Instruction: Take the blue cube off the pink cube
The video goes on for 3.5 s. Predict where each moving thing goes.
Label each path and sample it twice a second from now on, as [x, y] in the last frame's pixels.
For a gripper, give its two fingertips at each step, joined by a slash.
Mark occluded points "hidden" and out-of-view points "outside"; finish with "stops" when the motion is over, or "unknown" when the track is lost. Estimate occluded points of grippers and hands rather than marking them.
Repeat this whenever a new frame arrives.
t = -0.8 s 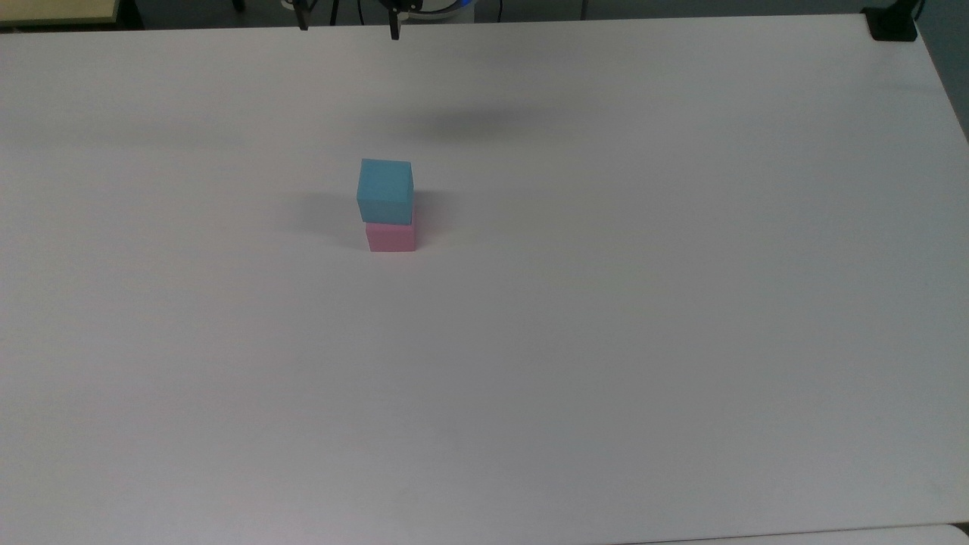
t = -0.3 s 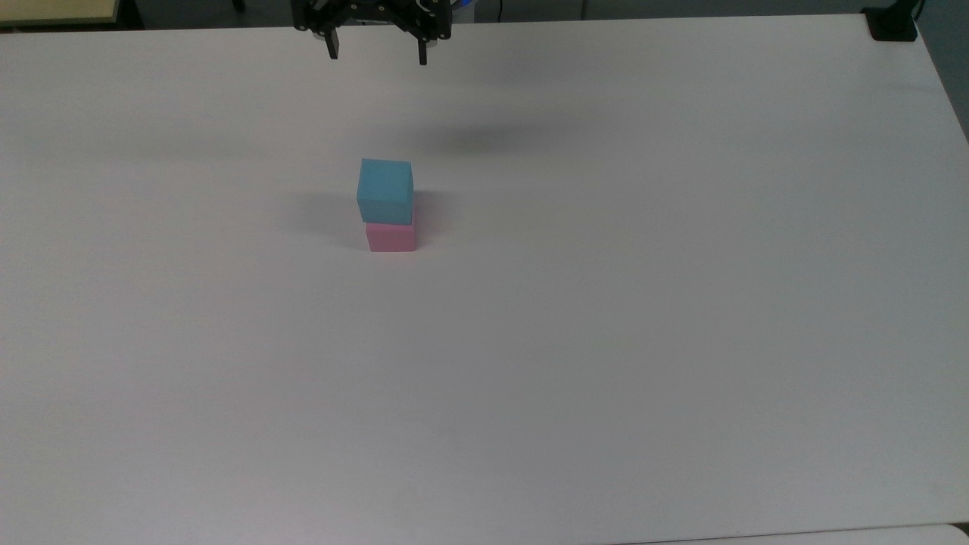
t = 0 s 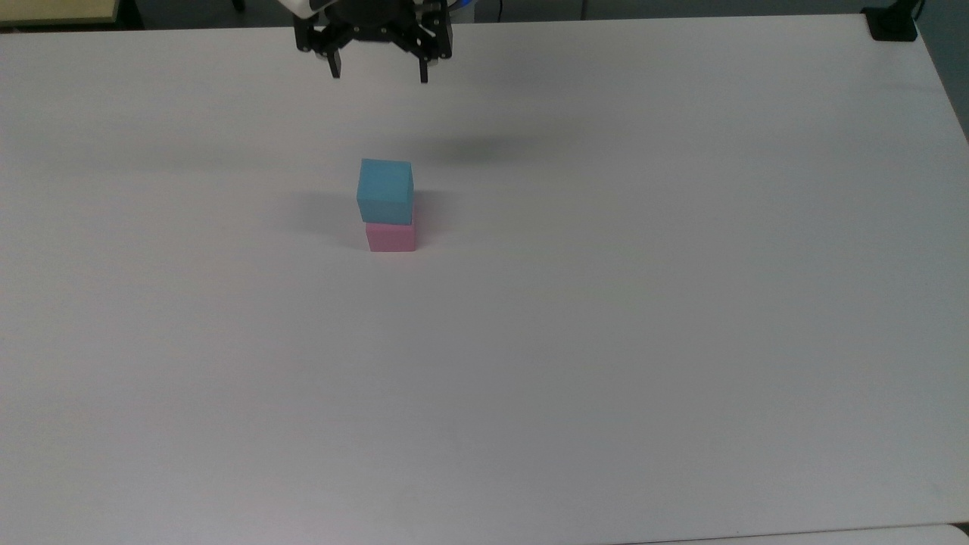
blue cube: [385, 191] [385, 191] [385, 191] [369, 185] [254, 150] [163, 143] [146, 153] [147, 156]
gripper: [340, 68]/[420, 72] [336, 139]/[410, 145] [342, 178]/[410, 182] [359, 189]/[404, 192] [231, 142]/[280, 148] [120, 133]/[167, 134] [119, 156]/[174, 157] [104, 128]/[175, 137]

